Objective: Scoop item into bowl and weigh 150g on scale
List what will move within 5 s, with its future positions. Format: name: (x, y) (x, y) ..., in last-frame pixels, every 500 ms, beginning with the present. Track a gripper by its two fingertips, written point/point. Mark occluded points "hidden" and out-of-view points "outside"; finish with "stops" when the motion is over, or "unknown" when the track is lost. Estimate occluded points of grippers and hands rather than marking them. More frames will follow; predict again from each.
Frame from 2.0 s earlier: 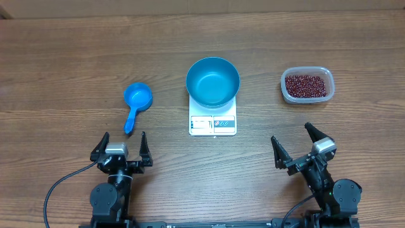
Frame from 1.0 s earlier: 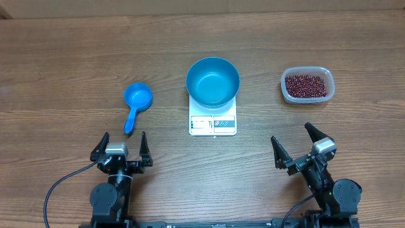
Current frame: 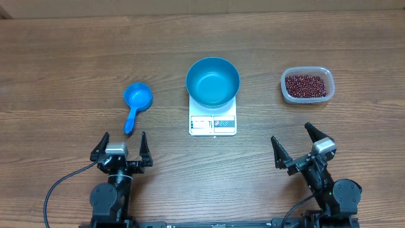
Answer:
robot's left gripper: (109, 134)/(143, 133) (109, 134)/(143, 133) (109, 134)/(143, 133) (109, 134)/(143, 133) (109, 134)/(143, 133) (109, 134)/(143, 133) (108, 133)/(142, 133) (90, 130)/(132, 132) (72, 94)/(123, 102) (106, 74)/(141, 75) (128, 97)/(133, 97)

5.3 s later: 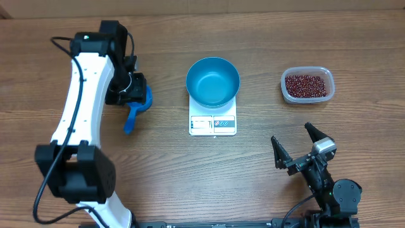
robot's left gripper: (126, 104)/(145, 102) (120, 103)/(151, 102) (121, 107)/(151, 106) (126, 113)/(154, 111) (142, 117)/(165, 113) (141, 115)/(166, 103) (139, 118)/(156, 110) (134, 112)/(153, 102) (138, 111)/(153, 104) (138, 110)/(148, 105) (139, 110)/(147, 105)

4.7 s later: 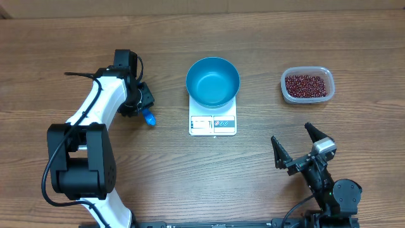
blue measuring scoop: (138, 103) (138, 103) (139, 101) (139, 86) (138, 71) (142, 59) (162, 56) (175, 62) (172, 60) (165, 66) (157, 74)
robot's left gripper: (138, 110)/(148, 105) (139, 109)/(147, 105) (140, 108)/(145, 105) (141, 107)/(144, 105) (140, 95)/(144, 93) (144, 71)/(147, 67) (162, 68)/(164, 63) (169, 67)/(170, 64) (164, 67)/(164, 67) (151, 69)/(151, 68) (142, 80)/(142, 80)

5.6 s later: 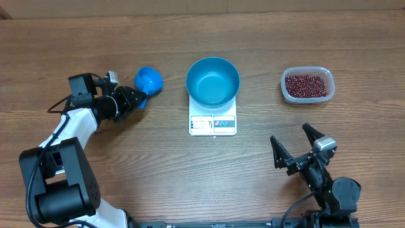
blue measuring scoop: (147, 84) (142, 97) (143, 98) (143, 98) (145, 97) (146, 94) (145, 83) (144, 66) (162, 58) (195, 54) (211, 54)
robot's left gripper: (140, 101)/(146, 95) (134, 109)/(145, 98) (125, 99)/(142, 84) (139, 100)/(157, 89) (145, 110)/(157, 103) (149, 105)/(154, 102) (151, 104)/(155, 102) (147, 80)/(149, 77) (169, 68)/(170, 64) (205, 66)/(207, 62) (219, 70)/(221, 65)
robot's right gripper: (274, 137)/(304, 125) (274, 137)/(303, 125) (274, 137)/(303, 125) (274, 137)/(303, 125) (274, 137)/(303, 125) (274, 137)/(303, 125) (274, 136)/(303, 126) (287, 127)/(319, 119) (269, 92)/(286, 87) (221, 83)/(237, 81) (211, 74)/(225, 76)

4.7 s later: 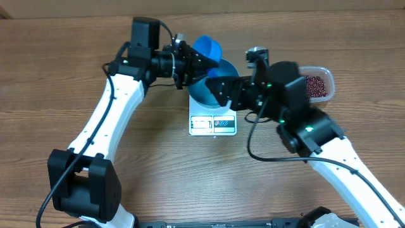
blue measuring scoop: (208, 53) (210, 54) (209, 55) (210, 46) (212, 28) (214, 14) (214, 9) (230, 17) (271, 34) (311, 50) (322, 69)
robot's left gripper: (215, 69)/(217, 64) (219, 68)/(221, 63) (219, 66)/(220, 62) (221, 58)/(221, 58) (225, 40)/(225, 39) (227, 29)/(227, 29) (227, 28)/(228, 26) (217, 36)/(229, 30) (191, 26)/(202, 21) (168, 49)/(184, 39) (130, 82)/(155, 69)
robot's right gripper: (210, 81)/(227, 80) (213, 70)/(224, 73) (213, 71)/(220, 73) (212, 72)/(221, 76) (214, 59)/(221, 64) (218, 47)/(221, 50) (219, 44)/(219, 44) (222, 52)/(222, 52) (257, 66)/(257, 66) (325, 76)/(325, 76) (326, 91)/(326, 91)

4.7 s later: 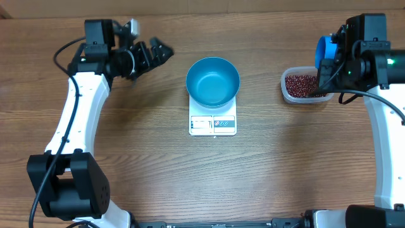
blue measuring scoop: (327, 56) (318, 77) (316, 76) (316, 79) (314, 81) stops
robot's left gripper: (151, 65)/(171, 52) (126, 83)/(152, 70) stops
robot's right gripper: (328, 80)/(328, 80) (323, 95)/(323, 95) (321, 93)/(321, 93) (320, 95)/(320, 95) (317, 102)/(317, 102) (311, 95)/(331, 92) (331, 65)/(363, 67) (318, 101)/(334, 105) (310, 102)/(321, 103) (311, 99)/(320, 100) (310, 100)/(317, 100)

